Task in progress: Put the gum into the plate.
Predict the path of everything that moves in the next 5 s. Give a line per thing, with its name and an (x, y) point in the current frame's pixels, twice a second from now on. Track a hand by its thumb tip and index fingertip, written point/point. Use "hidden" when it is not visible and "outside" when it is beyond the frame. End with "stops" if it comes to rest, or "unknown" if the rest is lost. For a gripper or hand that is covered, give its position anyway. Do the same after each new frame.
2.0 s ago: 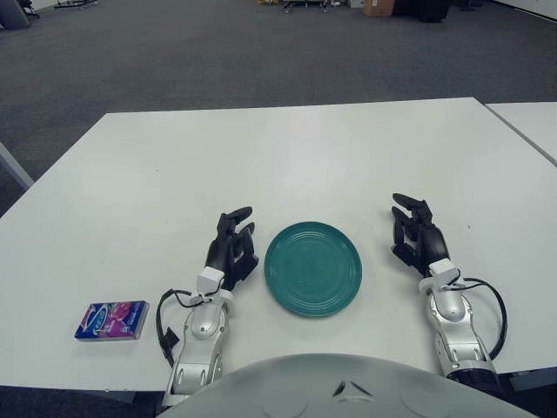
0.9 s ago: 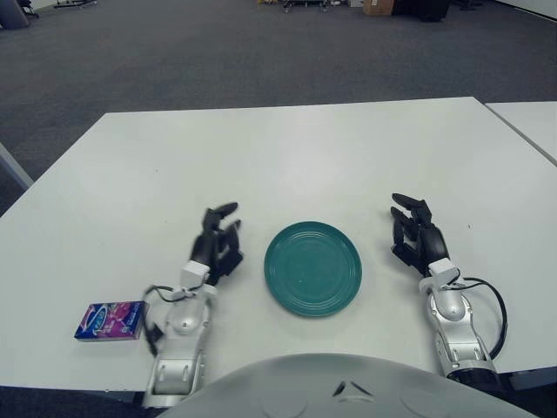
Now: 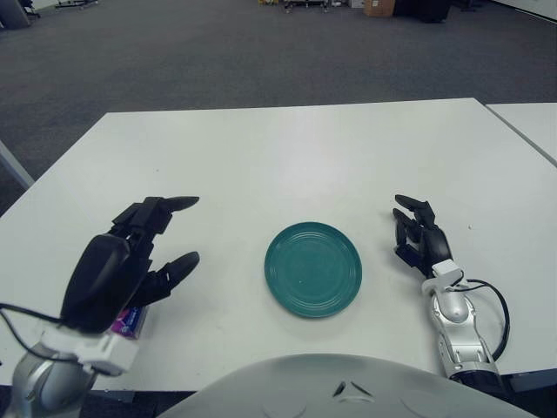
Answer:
blue and pink gum pack: (111, 320) (111, 320) (111, 320) (111, 320) (111, 320) (111, 320) (111, 320) (113, 313) (116, 307) (117, 306) (115, 301)
left robot hand: (197, 255)/(198, 199) (178, 289)/(178, 227) (139, 326)/(140, 261) (114, 349)/(117, 280) (110, 367)/(120, 297) (116, 384)/(130, 310) (117, 368)/(128, 303) (119, 354)/(128, 292) (116, 338)/(117, 279) (124, 334)/(123, 276) (135, 322)/(131, 272)
right robot hand: (399, 220)/(396, 197) (402, 221)/(399, 197) (415, 219)/(414, 199) (420, 221)/(418, 201) (424, 221)/(422, 201) (427, 219)/(424, 201) (429, 219)/(426, 200) stops

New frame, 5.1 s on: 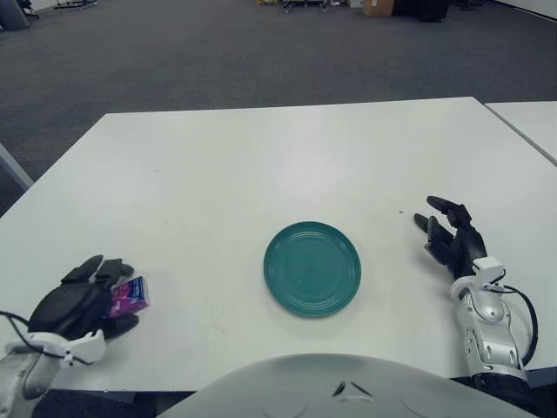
blue and pink gum pack: (115, 300) (115, 296) (110, 288) (108, 283) (111, 283) (115, 284) (120, 284) (150, 272) (200, 269) (254, 251) (287, 240)
left robot hand: (138, 320)/(133, 271) (143, 313)/(139, 265) (138, 304)/(138, 263) (135, 299)/(137, 262) (139, 299)/(141, 262) (144, 299)/(148, 261) (150, 300)/(154, 260) (178, 291)/(184, 247) (225, 292)/(233, 246) (272, 278)/(286, 234) (299, 268)/(318, 227)

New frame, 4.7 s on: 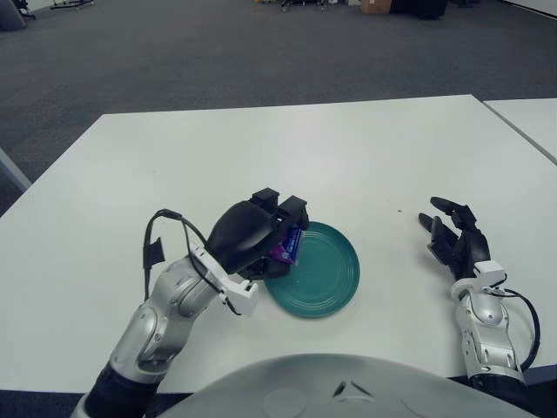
blue and pink gum pack: (274, 240) (295, 240) (314, 238) (317, 238) (315, 250) (313, 262) stops
left robot hand: (288, 270)/(305, 226) (307, 268)/(326, 228) (324, 264)/(345, 228) (325, 265)/(347, 227) (315, 278)/(347, 226) (306, 292)/(348, 225) (298, 255)/(324, 182) (238, 194)/(249, 160) (198, 197)/(206, 179) (204, 227)/(216, 206) (211, 246)/(226, 223)
right robot hand: (436, 217)/(431, 199) (433, 219)/(428, 201) (430, 222)/(426, 203) (425, 222)/(423, 204) (424, 223)/(422, 204) (423, 223)/(420, 204) (420, 221)/(418, 203) (418, 222)/(417, 204) (416, 224)/(414, 205) (412, 225)/(411, 206) (408, 226)/(409, 207)

